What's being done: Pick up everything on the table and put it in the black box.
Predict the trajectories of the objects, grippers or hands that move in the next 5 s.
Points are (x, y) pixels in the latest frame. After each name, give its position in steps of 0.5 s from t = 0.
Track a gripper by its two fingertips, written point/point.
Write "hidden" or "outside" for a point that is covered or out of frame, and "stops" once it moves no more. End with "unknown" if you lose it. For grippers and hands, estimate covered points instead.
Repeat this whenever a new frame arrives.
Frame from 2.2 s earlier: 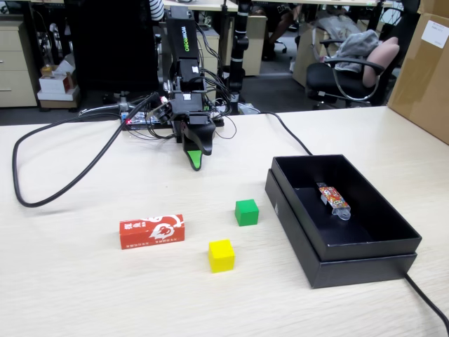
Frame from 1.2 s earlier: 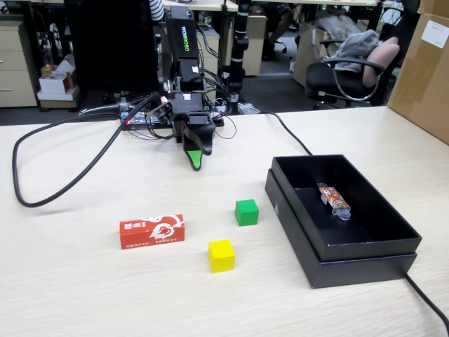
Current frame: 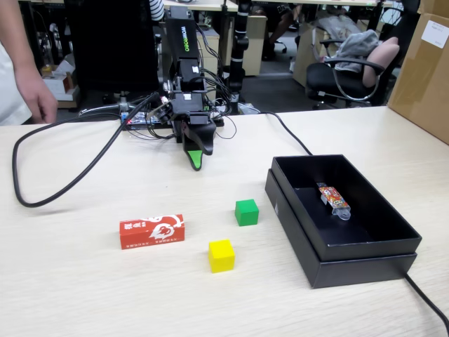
green cube: (247, 213) (247, 213) (247, 213) (247, 213) (247, 213) (247, 213) (247, 213) (247, 213) (247, 213) (245, 212) (239, 189)
black robot gripper: (198, 169)/(208, 154) (199, 168)/(210, 156) (201, 140)/(214, 139) (205, 121)/(217, 116) (212, 120)/(226, 115) (226, 152)/(241, 159) (238, 186)/(253, 205) (241, 206)/(251, 224) (243, 212)/(254, 232) (242, 212)/(247, 229) (237, 189)/(239, 203)

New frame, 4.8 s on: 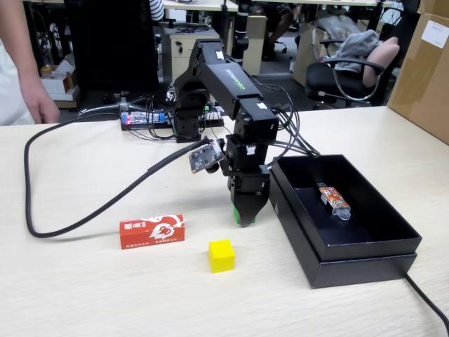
green cube: (244, 211) (232, 157) (291, 125) (312, 124) (308, 144) (297, 195) (296, 197) stops
small red carton: (152, 232) (152, 232) (152, 232) (152, 232) (152, 232) (152, 232) (152, 232) (152, 232) (152, 232) (151, 230) (157, 208)
black robot gripper: (241, 211)/(244, 226) (231, 157)/(232, 169) (283, 131)/(297, 135) (302, 131)/(321, 134) (299, 148)/(316, 154) (291, 154)/(316, 160) (229, 176)/(240, 188) (166, 197)/(163, 216) (149, 222)/(144, 246) (150, 228)/(147, 244) (157, 208)/(154, 221)

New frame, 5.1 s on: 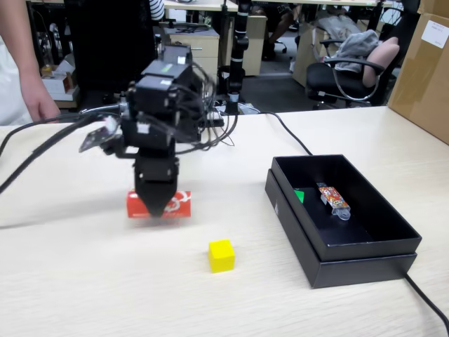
small red carton: (159, 204) (263, 146) (314, 163) (314, 185) stops
yellow cube: (222, 256) (222, 256) (222, 256) (222, 256) (222, 256) (222, 256) (221, 255) (220, 248) (218, 236) (257, 176) (297, 152)
black robot gripper: (159, 204)/(156, 216) (259, 145)/(268, 155) (305, 156)/(324, 168) (288, 170)/(313, 181) (246, 187)/(262, 199) (218, 233)/(222, 254) (220, 248)/(224, 267) (217, 247)/(218, 264) (216, 235)/(215, 252) (251, 178)/(259, 190) (288, 155)/(303, 165)

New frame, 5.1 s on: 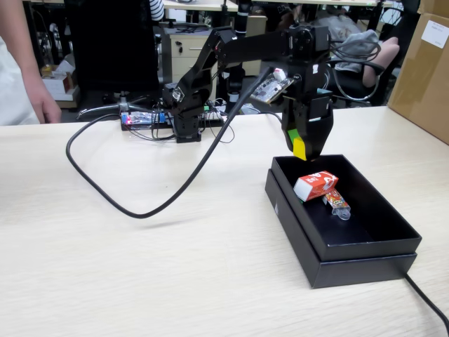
yellow cube: (305, 147) (301, 168) (296, 188) stops
black robot gripper: (295, 150)/(312, 159) (287, 148)/(308, 156) (279, 146)/(304, 153) (255, 160)/(277, 171) (231, 175)/(249, 189) (214, 176)/(230, 186) (208, 173)/(222, 172) (204, 178)/(217, 168) (204, 180)/(216, 164) stops

